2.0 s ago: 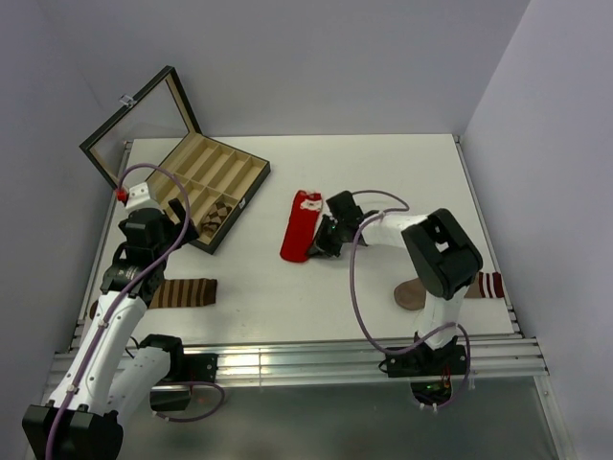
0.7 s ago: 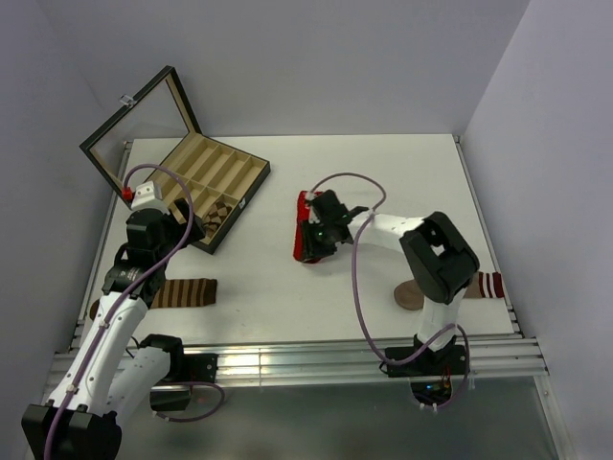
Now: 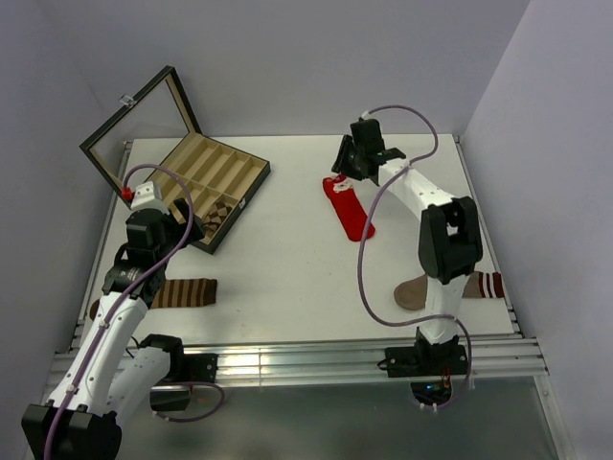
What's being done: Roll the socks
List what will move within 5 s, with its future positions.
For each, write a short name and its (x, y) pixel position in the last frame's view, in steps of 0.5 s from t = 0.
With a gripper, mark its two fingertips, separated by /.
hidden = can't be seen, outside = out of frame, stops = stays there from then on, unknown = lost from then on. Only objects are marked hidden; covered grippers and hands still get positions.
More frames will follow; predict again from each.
red sock with white pattern: (348, 208) (342, 214) (320, 232) (298, 259) (296, 256) (303, 243) (304, 243) (303, 242) (301, 242) (293, 247) (295, 244)
robot's left gripper: (168, 230)/(198, 219) (168, 230)/(198, 219) (169, 230)/(199, 219) (169, 230)/(199, 219) (170, 231)/(200, 220) (201, 235)/(230, 229) (219, 240)/(246, 231) (204, 238)/(232, 226) (203, 239)/(230, 227) (210, 249)/(236, 237) (232, 260)/(252, 250)
robot's right gripper: (334, 170)/(344, 173) (321, 186)/(331, 191) (290, 232)/(299, 231) (294, 250)/(303, 245) (308, 245)/(316, 242) (319, 222)/(330, 219) (301, 274)/(313, 262) (293, 285)/(303, 270) (289, 272)/(290, 271) (274, 272)/(274, 272) (274, 266)/(274, 266)

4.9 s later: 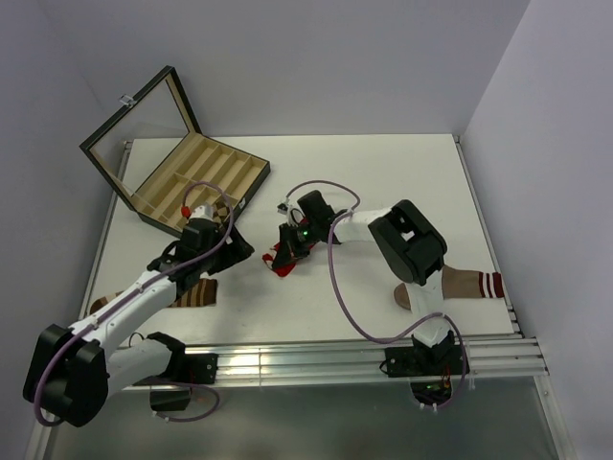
robot's left gripper: (230, 259)/(252, 249) (245, 272)/(258, 267) (255, 265)/(266, 259) (262, 258)/(269, 254) (265, 256)/(271, 252) (266, 256)/(271, 253) (254, 265)/(270, 255) (263, 261)/(275, 252) (273, 255)/(274, 254) stops
robot's right gripper: (274, 266)/(274, 266) (275, 266)/(275, 266) (273, 265)/(273, 265) (272, 263)/(276, 263) (271, 261)/(280, 257) (281, 263)/(283, 262) (285, 261)/(285, 261) (285, 265)/(285, 265) (285, 263)/(287, 263) (284, 262)/(291, 257) (279, 269)/(281, 267)

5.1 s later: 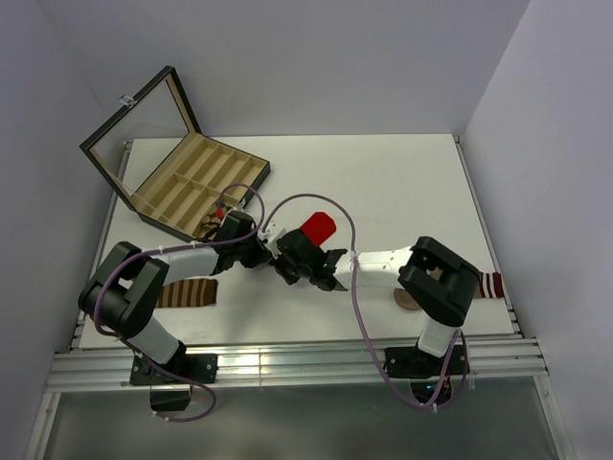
robot's left gripper: (271, 256)/(272, 255) (270, 257)/(271, 256) (269, 257)/(271, 256) (268, 257)/(269, 257) (268, 257)/(269, 256) (265, 256)/(268, 254) (257, 258)/(270, 246) (265, 260)/(272, 254) stops

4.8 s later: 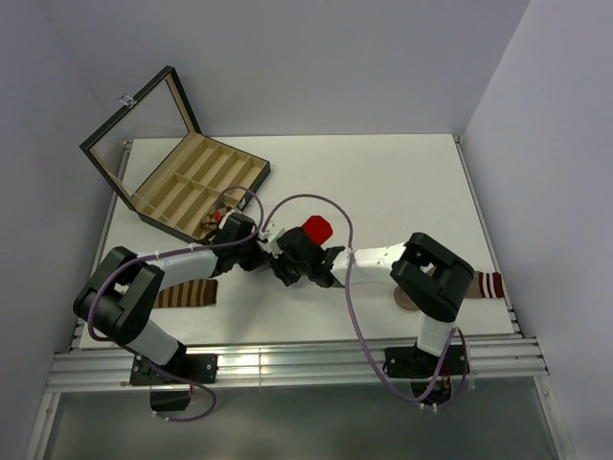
red sock with white pattern: (302, 244) (301, 244) (301, 244) (301, 244) (301, 244) (306, 246) (314, 249) (314, 249) (313, 248) (311, 247) (309, 245)
robot's left gripper: (270, 258)/(270, 258) (269, 258)/(270, 258) (269, 258)/(270, 258) (269, 259)/(269, 258) (268, 257)/(269, 257) (261, 256)/(274, 242) (272, 266)/(283, 256) (285, 262)/(288, 259) (285, 260)/(285, 260) stops
robot's right gripper: (276, 274)/(282, 267) (282, 272)/(288, 265) (276, 267)/(284, 258) (275, 277)/(281, 269) (279, 270)/(279, 270) (289, 270)/(289, 270) (295, 272)/(295, 272) (296, 272)/(296, 272) (306, 248)/(309, 248) (315, 236)/(318, 236) (309, 228)/(313, 227)

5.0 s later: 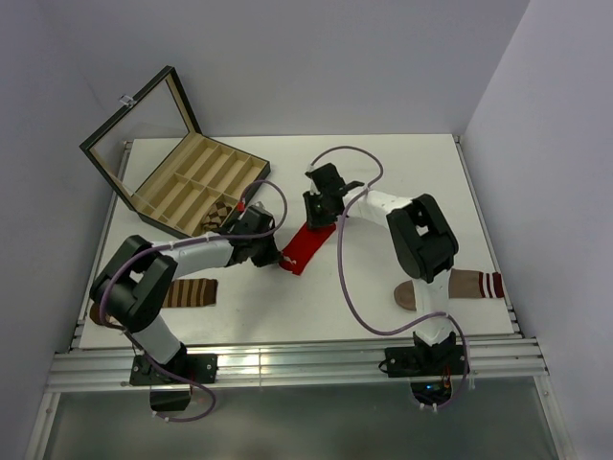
red sock with white pattern: (308, 245) (309, 246) (311, 244) (312, 243) (314, 242) (317, 240) (319, 239) (320, 239) (321, 239) (325, 236) (324, 233)
robot's left gripper: (281, 259)/(281, 259) (283, 258)/(283, 258) (283, 258)/(283, 258) (284, 258)/(284, 258) (286, 255)/(286, 255) (282, 257)/(289, 252) (275, 260)/(290, 248) (285, 258)/(296, 248) (294, 251)/(298, 247) (299, 249)/(302, 247) (299, 249)/(302, 247)
robot's right gripper: (309, 228)/(313, 227) (303, 238)/(312, 234) (283, 268)/(291, 260) (285, 271)/(293, 263) (289, 270)/(297, 263) (298, 262)/(299, 261) (306, 259)/(306, 259) (307, 260)/(308, 260) (307, 260)/(307, 260) (312, 256)/(318, 255) (305, 251)/(310, 248)

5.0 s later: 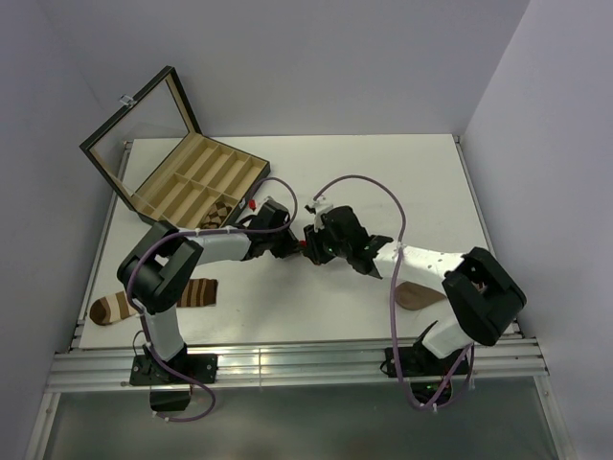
red sock with white pattern: (324, 233) (320, 228) (316, 224) (311, 229) (307, 240) (306, 246) (307, 246) (308, 246) (308, 243) stops
robot's left gripper: (299, 249)/(302, 247) (299, 249)/(302, 247) (292, 247)/(296, 245) (273, 255)/(288, 245) (274, 258)/(289, 247) (278, 260)/(290, 251) (286, 255)/(289, 253) (286, 255)/(288, 253) (287, 255)/(289, 254) (286, 252)/(288, 250) (276, 254)/(287, 246)
robot's right gripper: (305, 251)/(310, 248) (309, 259)/(316, 255) (305, 250)/(306, 250) (300, 252)/(300, 252) (296, 267)/(296, 267) (296, 266)/(296, 266) (295, 264)/(297, 264) (295, 262)/(302, 258) (290, 270)/(297, 264) (294, 260)/(295, 259) (292, 258)/(292, 258)

